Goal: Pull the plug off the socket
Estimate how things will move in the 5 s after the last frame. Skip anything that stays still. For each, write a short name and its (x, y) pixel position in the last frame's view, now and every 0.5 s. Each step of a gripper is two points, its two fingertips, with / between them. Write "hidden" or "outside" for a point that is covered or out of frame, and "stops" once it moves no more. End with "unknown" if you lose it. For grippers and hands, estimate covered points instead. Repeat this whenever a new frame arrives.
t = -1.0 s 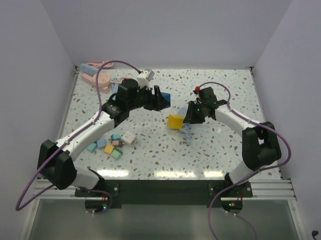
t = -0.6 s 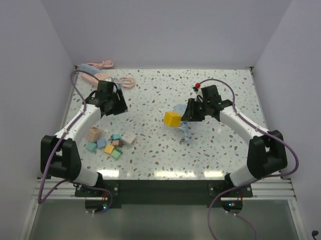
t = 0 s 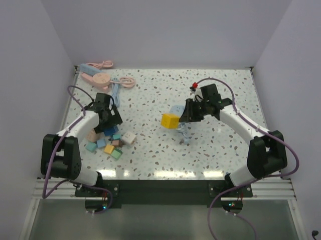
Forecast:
dark blue cube plug: (110, 129) (133, 125) (143, 124) (143, 124) (143, 124) (143, 124) (143, 124) (143, 124) (141, 126) (131, 142) (129, 144)
yellow cube plug: (170, 121) (170, 121) (171, 121) (171, 120) (149, 117) (116, 117) (105, 129) (105, 132) hidden (105, 132) (105, 132)
round light blue socket: (177, 114) (176, 114) (176, 114) (176, 114) (191, 113) (198, 112) (194, 111) (191, 110) (191, 112) (191, 113) (177, 113)
white cube plug: (129, 138) (134, 141) (136, 142) (136, 142) (136, 142) (136, 142) (136, 142) (136, 142) (136, 144) (133, 156) (132, 159)
robot's left gripper: (104, 130)/(119, 124) (141, 119)/(156, 121) (161, 121)/(174, 125) (165, 123)/(174, 126) (148, 117)/(157, 120) (110, 124)/(121, 121) (96, 130)/(113, 125) (130, 105)/(145, 105) (144, 114)/(158, 119) (132, 133)/(135, 134) (122, 119)/(138, 121)
robot's right gripper: (180, 121)/(184, 121) (179, 121)/(183, 121) (178, 121)/(182, 121) (177, 121)/(180, 122) (196, 118)/(201, 119) (197, 116)/(202, 117) (195, 117)/(200, 117) (192, 116)/(197, 116) (193, 117)/(197, 118) (192, 119)/(197, 120) (180, 119)/(183, 120)

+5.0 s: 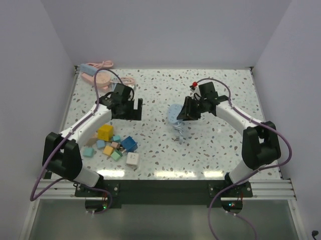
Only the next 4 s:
round light blue socket: (176, 113) (163, 108) (159, 112) (123, 87) (104, 76) (106, 73) (113, 72) stops
robot's left gripper: (124, 117)/(141, 119) (154, 106)/(162, 109) (160, 109)/(161, 110) (123, 87)/(127, 85) (99, 75)/(102, 71) (91, 69)/(96, 57) (88, 64)/(96, 54) (112, 91)/(123, 91) (115, 100)/(128, 101)
robot's right gripper: (178, 118)/(181, 119) (167, 114)/(169, 115) (165, 117)/(167, 117) (166, 113)/(175, 115) (169, 113)/(179, 114) (170, 116)/(181, 116) (171, 114)/(182, 115) (177, 112)/(190, 111) (184, 113)/(199, 112)

